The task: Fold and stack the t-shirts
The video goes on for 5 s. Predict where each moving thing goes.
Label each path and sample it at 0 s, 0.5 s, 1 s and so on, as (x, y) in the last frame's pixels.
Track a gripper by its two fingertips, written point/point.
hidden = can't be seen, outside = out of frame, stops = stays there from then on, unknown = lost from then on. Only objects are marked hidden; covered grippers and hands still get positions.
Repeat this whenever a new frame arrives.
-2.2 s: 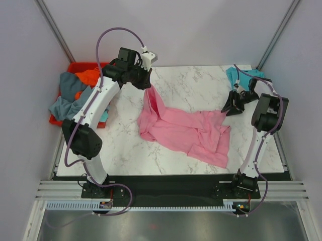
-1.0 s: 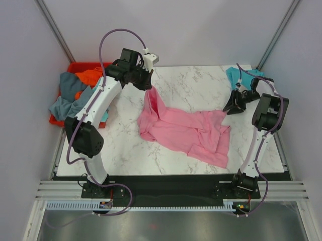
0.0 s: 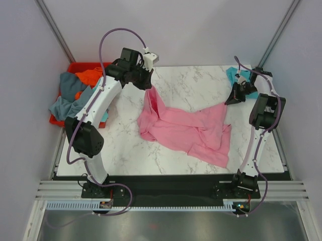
pink t-shirt: (185, 128) (190, 110) (195, 94) (194, 117) (195, 133) (190, 131) (185, 100) (190, 105) (206, 137) (192, 137) (176, 122)
robot's left gripper: (151, 87)/(151, 87) (150, 69)/(150, 69) (130, 55)/(130, 55) (108, 80)/(108, 80) (123, 96)/(123, 96) (136, 94)/(136, 94) (131, 64)/(131, 64) (105, 74)/(105, 74) (92, 74)/(92, 74) (129, 85)/(129, 85) (131, 80)/(131, 80)
robot's right gripper: (225, 104)/(225, 104) (242, 63)/(242, 63) (265, 45)/(265, 45) (302, 63)/(302, 63) (298, 42)/(298, 42) (243, 69)/(243, 69) (253, 44)/(253, 44) (283, 64)/(283, 64) outside (248, 48)/(248, 48) (217, 64)/(217, 64)

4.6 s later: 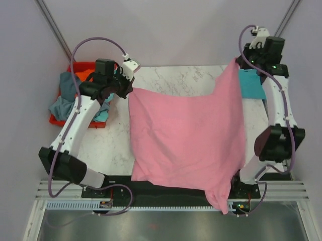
pink t-shirt: (189, 137) (176, 122) (175, 120) (176, 111) (175, 113) (175, 114) (174, 118) (174, 122) (174, 124) stops
robot's left gripper: (131, 89)/(131, 89) (131, 77)/(131, 77) (130, 75)/(130, 75) (125, 69)/(125, 69) (123, 74)/(123, 74) (121, 81)/(121, 81) (120, 86)/(120, 86) (119, 93)/(119, 93) (119, 101)/(119, 101) (119, 111)/(119, 111) (116, 99)/(124, 101)
robot's right gripper: (237, 60)/(237, 60) (214, 60)/(214, 60) (213, 62)/(213, 62) (215, 52)/(215, 52) (216, 60)/(216, 60) (227, 60)/(227, 60) (226, 74)/(226, 74) (227, 80)/(227, 80) (225, 93)/(225, 93) (222, 100)/(222, 100) (217, 91)/(225, 89)

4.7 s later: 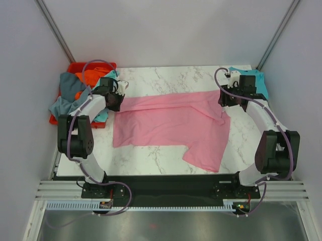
pink t-shirt: (174, 125) (174, 125) (174, 125) (174, 125) (174, 125) (174, 125) (174, 125) (174, 125) (173, 124) (171, 120) (171, 115)
robot's left gripper: (119, 109)/(119, 109) (119, 95)/(127, 97) (130, 110)/(137, 112) (129, 116)/(137, 118) (129, 116)/(136, 118) (126, 115)/(133, 117) (124, 114)/(132, 115) (118, 105)/(127, 107) (116, 104)/(126, 107) (121, 100)/(123, 101) (121, 97)/(125, 98)
robot's right gripper: (219, 102)/(226, 100) (211, 95)/(217, 94) (206, 97)/(210, 97) (206, 102)/(209, 102) (205, 103)/(205, 103) (202, 108)/(202, 108) (194, 112)/(196, 112) (211, 95)/(215, 95) (216, 94)/(220, 95) (218, 93)/(218, 93) (217, 89)/(217, 89)

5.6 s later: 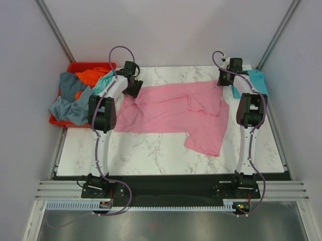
robot's left gripper: (125, 94)/(135, 98) (119, 93)/(129, 97) (118, 89)/(129, 94) (122, 78)/(135, 83) (120, 118)/(129, 125) (118, 123)/(125, 131) (116, 115)/(124, 123) (116, 115)/(124, 123) (116, 113)/(124, 120) (115, 120)/(124, 126) (112, 127)/(119, 128)
robot's right gripper: (218, 85)/(218, 85) (219, 84)/(219, 84) (220, 83)/(220, 83) (220, 68)/(227, 67) (217, 125)/(220, 119) (218, 154)/(216, 147) (215, 157)/(214, 151) (216, 155)/(215, 149) (217, 156)/(216, 152) (217, 153)/(217, 153) (216, 151)/(216, 151)

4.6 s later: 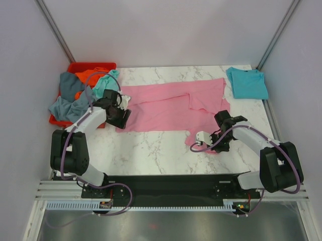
pink t-shirt: (176, 110) (176, 110) (176, 110) (176, 110) (176, 109) (176, 104) (175, 99) (174, 98) stops
robot's left gripper: (115, 123)/(124, 127) (113, 129)/(120, 130) (116, 131)/(121, 132) (119, 129)/(119, 129) (118, 126)/(118, 126) (119, 108)/(119, 108) (120, 100)/(120, 100) (118, 97)/(118, 97) (116, 97)/(116, 97) (116, 90)/(126, 93) (127, 104)/(133, 106)
robot's right gripper: (216, 152)/(216, 152) (216, 150)/(216, 150) (215, 150)/(215, 150) (215, 150)/(215, 150) (215, 138)/(215, 138) (220, 103)/(220, 103) (218, 75)/(218, 75) (216, 68)/(216, 68) (215, 67)/(215, 67) (212, 64)/(220, 61) (200, 80)/(206, 79)

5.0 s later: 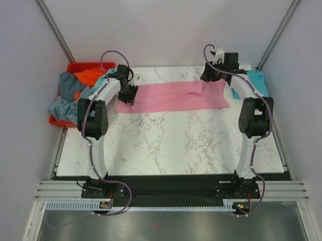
pink t-shirt: (173, 96) (173, 96) (173, 96) (173, 96) (173, 97) (174, 97) (174, 97) (174, 97) (176, 101) (174, 108) (173, 111)
robot's left gripper: (127, 103)/(133, 105) (127, 107)/(133, 109) (126, 107)/(134, 109) (126, 107)/(134, 109) (126, 107)/(135, 110) (124, 96)/(136, 100) (118, 99)/(130, 103) (120, 107)/(131, 110) (127, 119)/(137, 123) (133, 133)/(143, 139) (131, 122)/(142, 128)
robot's right gripper: (201, 78)/(207, 77) (198, 90)/(203, 90) (199, 94)/(202, 94) (198, 87)/(198, 87) (181, 82)/(186, 82) (199, 70)/(206, 70) (207, 89)/(214, 90) (211, 90)/(217, 91) (210, 84)/(217, 85) (199, 79)/(207, 79) (217, 70)/(226, 71)

